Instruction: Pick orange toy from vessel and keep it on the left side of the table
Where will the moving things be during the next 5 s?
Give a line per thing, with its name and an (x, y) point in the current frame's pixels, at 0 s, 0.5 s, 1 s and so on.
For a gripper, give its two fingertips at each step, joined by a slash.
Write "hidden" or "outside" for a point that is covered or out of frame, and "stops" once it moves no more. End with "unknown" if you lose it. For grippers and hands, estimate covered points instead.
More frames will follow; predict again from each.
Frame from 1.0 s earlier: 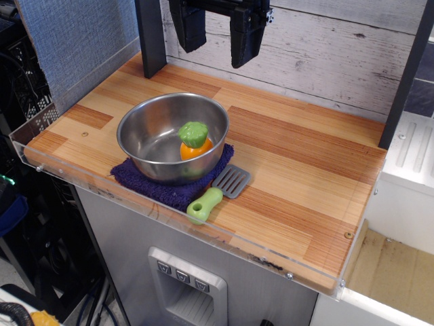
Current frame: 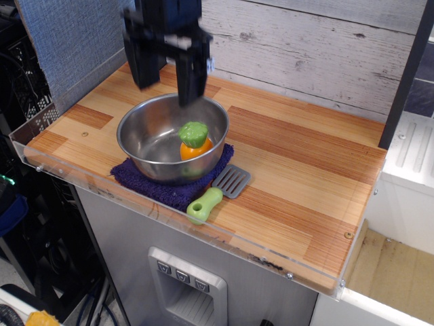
orange toy with green top: (195, 144) (195, 144) (195, 144) (197, 145) (207, 148) (206, 145) (205, 102) (158, 86) (112, 70) (139, 97) (148, 102)
steel bowl: (174, 139) (174, 139) (174, 139) (176, 139) (187, 143) stops
purple cloth: (174, 168) (174, 168) (174, 168) (175, 169) (184, 173) stops
grey spatula with green handle: (218, 194) (218, 194) (218, 194) (220, 194) (229, 198) stops
black robot gripper: (149, 86)/(189, 103) (147, 118)/(186, 138) (142, 121)/(181, 140) (160, 132)/(197, 151) (183, 144)/(220, 163) (189, 146)/(219, 160) (185, 103)/(217, 115) (140, 88)/(169, 99) (96, 72)/(121, 84) (125, 99)/(153, 110) (133, 105)/(163, 116)

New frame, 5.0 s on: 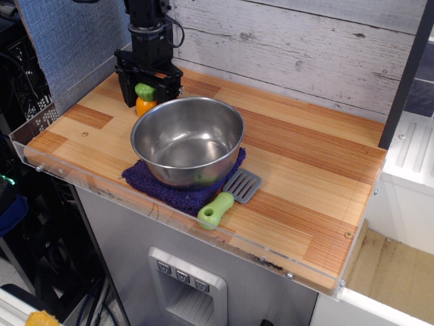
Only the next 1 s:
black robot gripper: (133, 105)/(163, 116) (132, 85)/(167, 97) (126, 36)/(166, 48)

